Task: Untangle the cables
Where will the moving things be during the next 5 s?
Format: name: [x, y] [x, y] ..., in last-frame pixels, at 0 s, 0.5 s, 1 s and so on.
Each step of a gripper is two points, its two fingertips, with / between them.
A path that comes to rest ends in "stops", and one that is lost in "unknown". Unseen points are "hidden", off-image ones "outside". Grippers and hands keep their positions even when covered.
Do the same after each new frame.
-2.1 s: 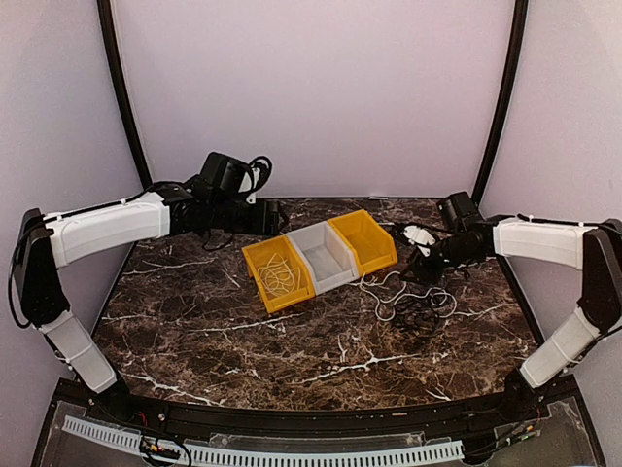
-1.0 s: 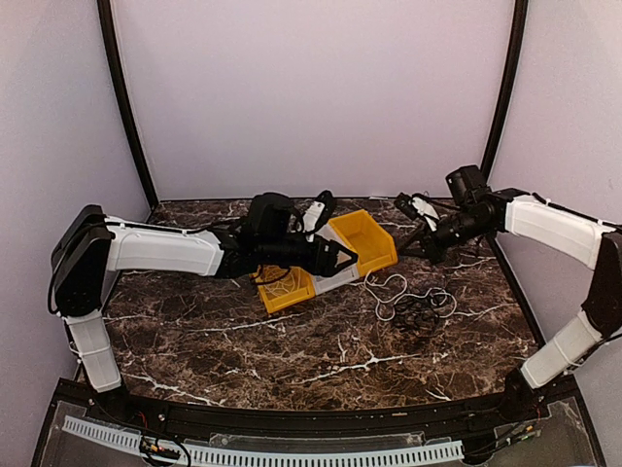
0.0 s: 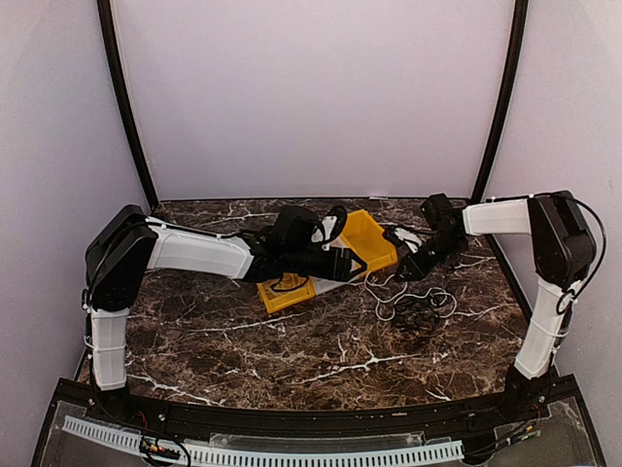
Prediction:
white cable: [402, 296] [404, 287] [406, 277] [401, 279] [389, 264] [377, 204] [339, 151] [300, 178] [283, 183] [269, 209] [272, 251]
robot's left gripper: [348, 266]/[366, 268] [352, 264]/[368, 269] [374, 250]/[389, 260] [378, 259]/[379, 260] [369, 236]/[369, 236] [365, 142]/[365, 142] [264, 4]/[264, 4] [257, 37]/[257, 37] [250, 73]/[250, 73] [255, 102]/[255, 102] [268, 193]/[268, 193]
robot's right gripper: [396, 279]/[398, 277] [395, 262]/[395, 262] [400, 246]/[400, 245] [405, 228]/[405, 228] [409, 296]/[414, 279] [409, 307]/[412, 301] [412, 305]/[416, 297] [413, 305]/[418, 294] [413, 295]/[420, 282] stops

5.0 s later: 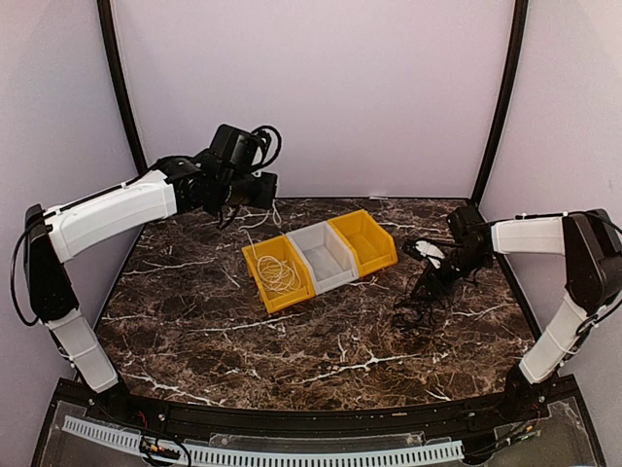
white cable: [272, 250] [274, 258] [293, 255] [282, 265] [279, 263] [273, 264] [267, 267] [271, 268] [276, 269] stops
robot's left gripper: [268, 188]/[268, 188] [284, 218]/[284, 218] [311, 221]/[311, 221] [274, 245]/[274, 245] [243, 240]/[243, 240] [251, 245]/[251, 245] [242, 245]/[242, 245] [277, 236]/[277, 236] [287, 239]/[287, 239] [274, 255]/[274, 255] [265, 259]/[279, 260]
robot's right gripper: [413, 296]/[420, 282] [413, 296]/[420, 283] [412, 298]/[420, 285] [412, 300]/[419, 287] [411, 303]/[419, 290] [411, 304]/[418, 292] [411, 306]/[418, 294] stops

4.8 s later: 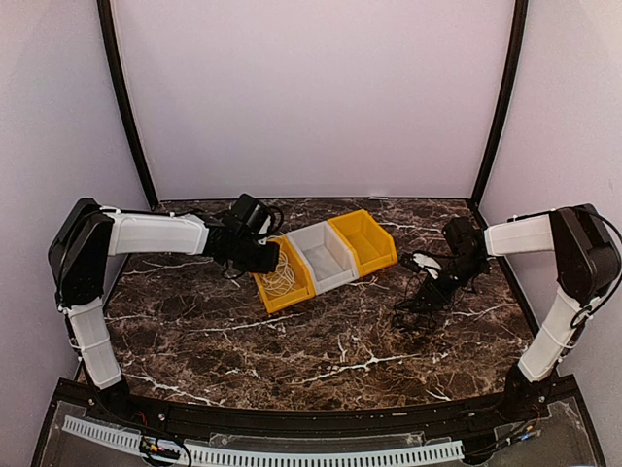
thin black cable: [419, 305] [419, 305] [419, 305] [419, 305] [419, 305] [419, 305] [419, 305] [419, 305] [419, 304] [417, 284] [411, 259]
robot's left gripper: [273, 264]/[274, 264] [256, 248]/[278, 250] [255, 237]/[280, 240] [316, 230]/[335, 236] [341, 245]/[358, 249] [343, 246]/[359, 250] [354, 255]/[369, 260] [363, 264]/[378, 268] [363, 266]/[378, 269] [363, 265]/[378, 269] [380, 254]/[394, 260]
robot's right gripper: [412, 309]/[418, 297] [413, 305]/[419, 293] [414, 282]/[421, 269] [427, 282]/[434, 272] [417, 282]/[424, 275] [413, 277]/[414, 276] [416, 239]/[417, 238] [411, 275]/[417, 271] [411, 280]/[414, 278] [411, 265]/[411, 265] [399, 224]/[399, 224]

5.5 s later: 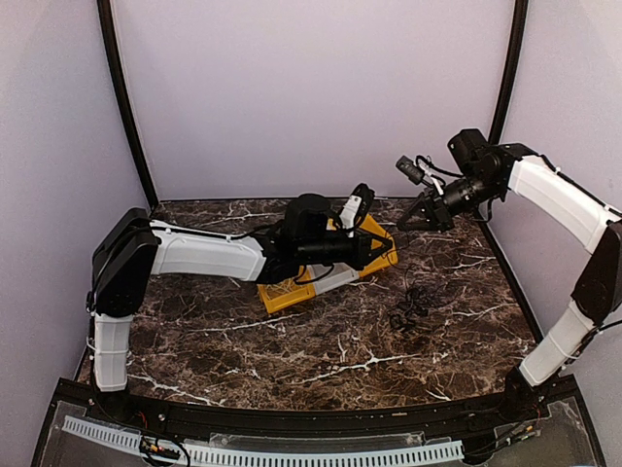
thin black cable: [405, 260] [393, 226] [368, 148] [350, 118] [338, 149] [326, 211] [324, 236] [326, 250] [327, 256] [328, 263] [328, 263]
robot's left gripper: [391, 245]/[391, 245] [385, 203]/[385, 203] [379, 132]/[379, 132] [333, 42]/[334, 41] [325, 124]/[326, 124] [314, 176]/[314, 176] [319, 213]/[319, 213] [318, 243]/[318, 243] [316, 238]/[327, 236] [319, 230]/[333, 228] [351, 240]/[366, 244]
robot's right gripper: [398, 228]/[399, 226] [410, 275]/[410, 264] [402, 297]/[404, 292] [403, 304]/[406, 300] [406, 294]/[412, 285] [407, 294]/[413, 285] [407, 294]/[413, 285] [408, 294]/[413, 285] [407, 295]/[413, 287] [416, 276]/[421, 267] [407, 290]/[410, 276]

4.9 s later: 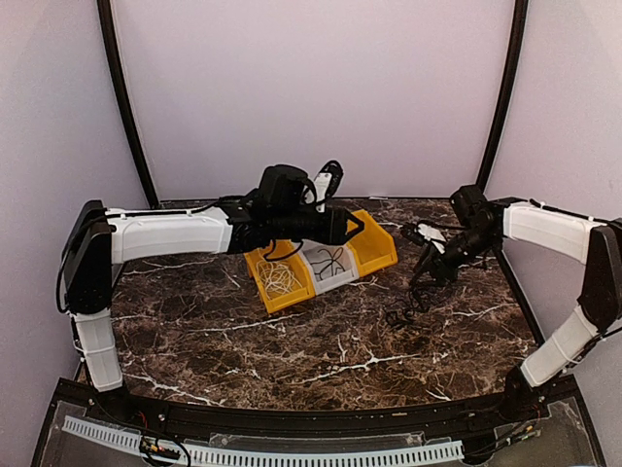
thin black cable: [413, 304] [413, 304] [413, 304] [410, 298] [408, 290] [408, 289] [407, 287] [405, 285] [395, 270] [384, 210] [377, 151]
tangled black cable: [407, 308] [407, 308] [407, 308] [406, 309] [405, 307] [405, 307] [405, 307] [405, 306] [402, 306] [393, 304] [393, 301]
robot's left gripper: [346, 224]/[362, 227] [344, 255]/[359, 258] [343, 247]/[358, 250] [353, 255]/[366, 259] [375, 256]/[384, 261] [385, 254]/[390, 259] [386, 257]/[389, 260] [385, 259]/[386, 259] [384, 239]/[384, 239] [371, 154]/[371, 154] [351, 56]/[351, 56]
robot's right gripper: [412, 284]/[415, 272] [395, 301]/[396, 286] [395, 307]/[396, 305] [387, 272]/[387, 272] [388, 262]/[388, 262] [388, 257]/[388, 257] [389, 253]/[389, 253] [395, 248]/[394, 238] [404, 295]/[404, 283] [402, 303]/[403, 301] [410, 300]/[410, 299]

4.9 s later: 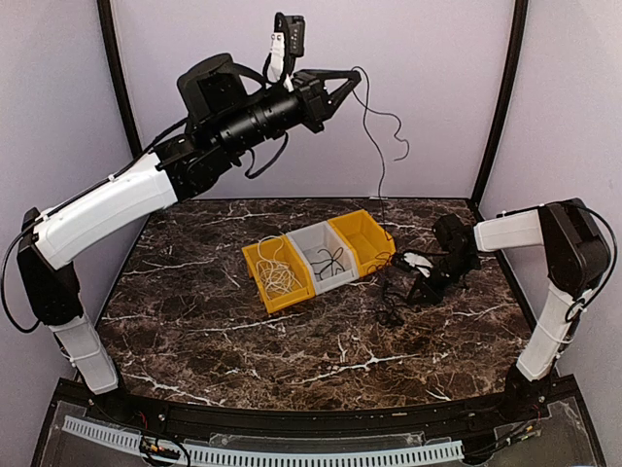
thin black cable: [381, 155] [367, 142] [362, 146] [357, 151] [325, 171] [321, 167] [318, 163] [324, 202] [321, 238] [324, 254] [327, 258]
robot's left gripper: [358, 77]/[358, 77] [340, 61]/[340, 62] [311, 9]/[311, 9] [321, 54]/[321, 54] [309, 109]/[309, 109] [301, 125]/[302, 125] [298, 94]/[298, 94] [311, 141]/[311, 141] [311, 195]/[311, 195] [316, 233]/[316, 233] [324, 241]/[324, 241]
robot's right gripper: [408, 302]/[409, 301] [414, 295]/[415, 294] [413, 292]/[416, 286] [411, 262]/[416, 252] [413, 269]/[419, 259] [414, 272]/[419, 262] stops

